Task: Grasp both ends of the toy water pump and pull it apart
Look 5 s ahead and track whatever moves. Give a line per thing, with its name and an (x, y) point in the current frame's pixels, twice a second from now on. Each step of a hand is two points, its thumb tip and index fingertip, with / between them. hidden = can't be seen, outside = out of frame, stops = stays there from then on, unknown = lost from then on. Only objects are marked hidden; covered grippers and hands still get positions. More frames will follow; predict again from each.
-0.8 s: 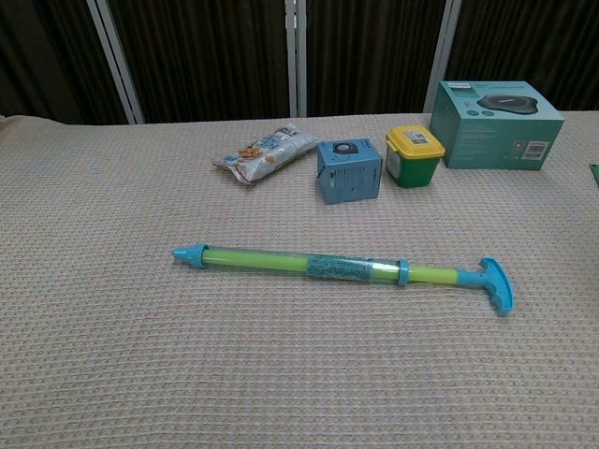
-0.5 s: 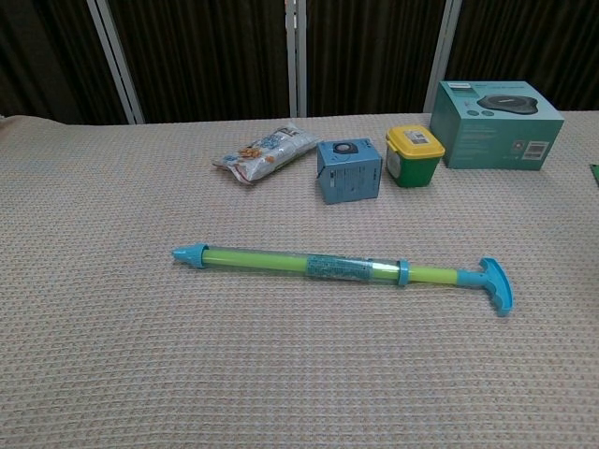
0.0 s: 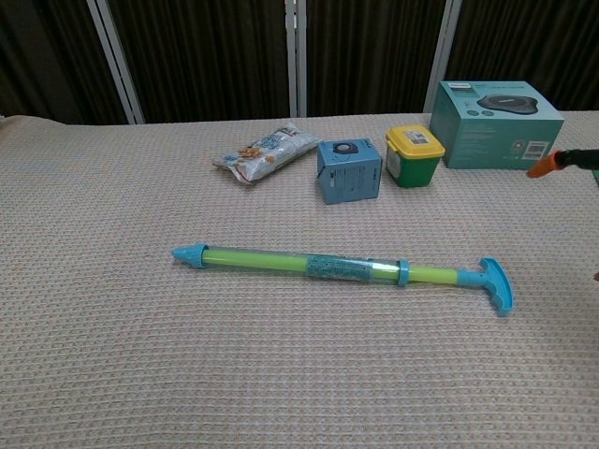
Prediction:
green and blue toy water pump: (346, 268) (346, 268) (346, 268) (344, 269) (341, 273) (343, 266) (345, 263) (347, 261) (345, 258) (341, 244) (339, 219)
left robot hand: outside outside outside outside outside (157, 275)/(197, 206) (193, 284)/(224, 224) (226, 290)/(246, 246) (225, 279)/(238, 248) (210, 259)/(216, 234) (168, 236)/(172, 213)
right robot hand: (595, 277)/(529, 174) (486, 289)/(454, 244) (465, 292)/(443, 263) (455, 287)/(448, 268) (456, 280)/(448, 261) (457, 273)/(451, 255) (459, 271)/(453, 252) (460, 269)/(455, 251) (459, 267)/(453, 249) (463, 254)/(457, 235) (492, 227)/(488, 209)

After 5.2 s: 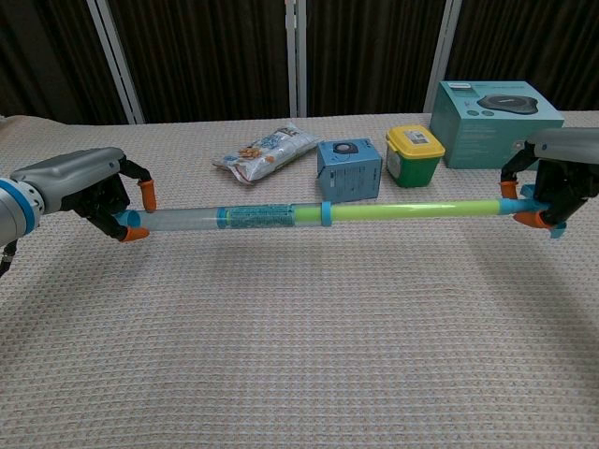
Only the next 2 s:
green and blue toy water pump: (339, 212) (344, 204) (343, 201) (360, 250) (365, 259)
left robot hand: (147, 233)/(151, 210) (113, 226)/(116, 205) (95, 226)/(97, 205) (65, 233)/(87, 154) outside
right robot hand: (515, 217)/(511, 199) (560, 208)/(554, 191) (571, 203)/(565, 186) (593, 222)/(548, 142) outside

